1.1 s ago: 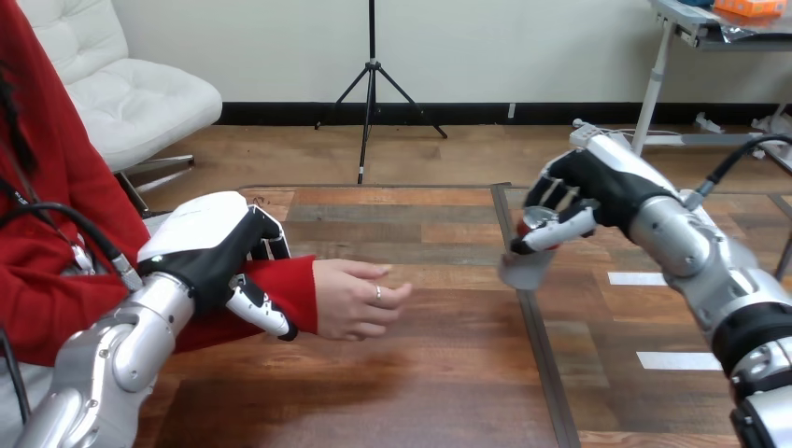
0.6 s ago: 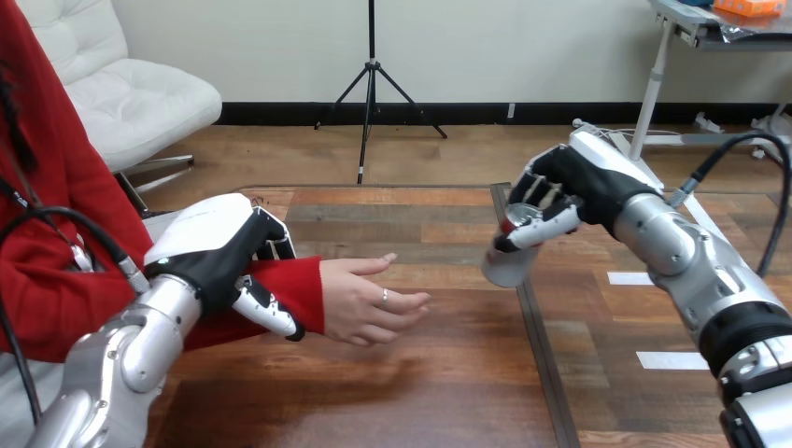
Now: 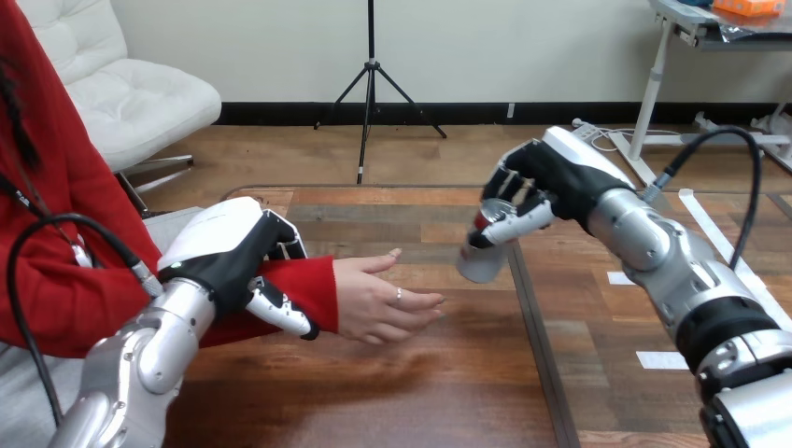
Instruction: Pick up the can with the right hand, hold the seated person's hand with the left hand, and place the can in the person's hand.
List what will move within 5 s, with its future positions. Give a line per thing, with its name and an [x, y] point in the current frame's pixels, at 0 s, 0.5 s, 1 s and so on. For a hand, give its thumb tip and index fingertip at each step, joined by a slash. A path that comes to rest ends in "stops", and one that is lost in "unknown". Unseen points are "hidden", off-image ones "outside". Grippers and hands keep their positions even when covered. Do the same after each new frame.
red and white can: [488, 240] [467, 235] [445, 231] [432, 231] [422, 231] [415, 231] [413, 231] [413, 231] [413, 231] [412, 233] [412, 271]
left robot hand: [314, 334]/[304, 267] [323, 331]/[312, 265] [330, 328]/[317, 261] [334, 324]/[319, 259] [338, 322]/[321, 257] [338, 317]/[322, 252] [339, 311]/[323, 246] [342, 306]/[325, 240] [343, 302]/[327, 238] [345, 307]/[329, 241] [382, 278]/[354, 211]
right robot hand: [470, 240]/[483, 202] [450, 234]/[462, 195] [429, 230]/[441, 192] [415, 235]/[424, 197] [403, 235]/[413, 197] [395, 236]/[403, 198] [394, 238]/[402, 198] [392, 236]/[402, 198] [392, 236]/[402, 198] [389, 222]/[397, 191] [370, 183]/[387, 164]
human hand: [400, 251]/[444, 297] [404, 246]/[449, 289] [405, 235]/[453, 276] [401, 224]/[448, 260] [394, 222]/[453, 261] [389, 222]/[441, 259] [391, 224]/[438, 259] [391, 226]/[438, 260] [391, 226]/[438, 260] [391, 231]/[438, 260] [388, 270]/[436, 296]

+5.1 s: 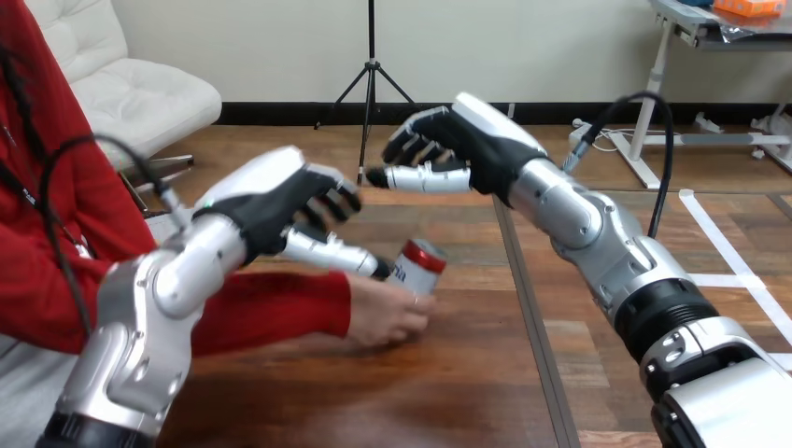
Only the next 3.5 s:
red and white can: [412, 278] [395, 288] [346, 287] [291, 286] [286, 283] stops
left robot hand: [390, 272]/[359, 205] [423, 213]/[391, 135] [447, 179]/[411, 83] [459, 113]/[417, 30] [369, 41]/[376, 37] [306, 100]/[341, 117] [284, 156]/[340, 175] [290, 179]/[349, 187]
right robot hand: [366, 176]/[385, 158] [368, 122]/[391, 113] [380, 79]/[396, 71] [394, 45]/[403, 27] [438, 54]/[406, 24] [531, 129]/[479, 79] [593, 190]/[529, 144] [626, 210]/[553, 161]
human hand: [387, 277]/[436, 303] [375, 276]/[415, 315] [330, 270]/[369, 313] [269, 286]/[321, 301] [264, 292]/[318, 298] [265, 291]/[318, 300] [263, 293]/[315, 300] [264, 295]/[312, 302]

